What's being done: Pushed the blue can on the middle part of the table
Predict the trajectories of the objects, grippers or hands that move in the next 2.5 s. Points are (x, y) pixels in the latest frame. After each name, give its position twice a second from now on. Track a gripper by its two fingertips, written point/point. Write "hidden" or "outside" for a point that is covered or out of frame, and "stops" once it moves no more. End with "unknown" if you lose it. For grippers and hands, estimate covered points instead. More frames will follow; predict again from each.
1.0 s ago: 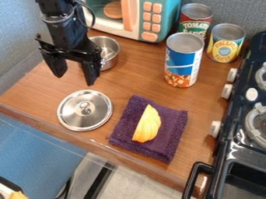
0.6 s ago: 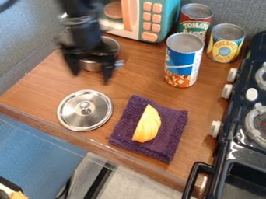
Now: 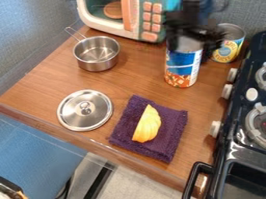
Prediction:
blue can: (183, 60) (183, 60) (183, 60) (164, 55) (139, 50) (136, 50)
black robot gripper: (172, 51)/(202, 62) (208, 50)/(238, 65) (211, 57)/(240, 73) (185, 56)/(213, 67) (158, 48)/(184, 57) (160, 43)/(190, 50)

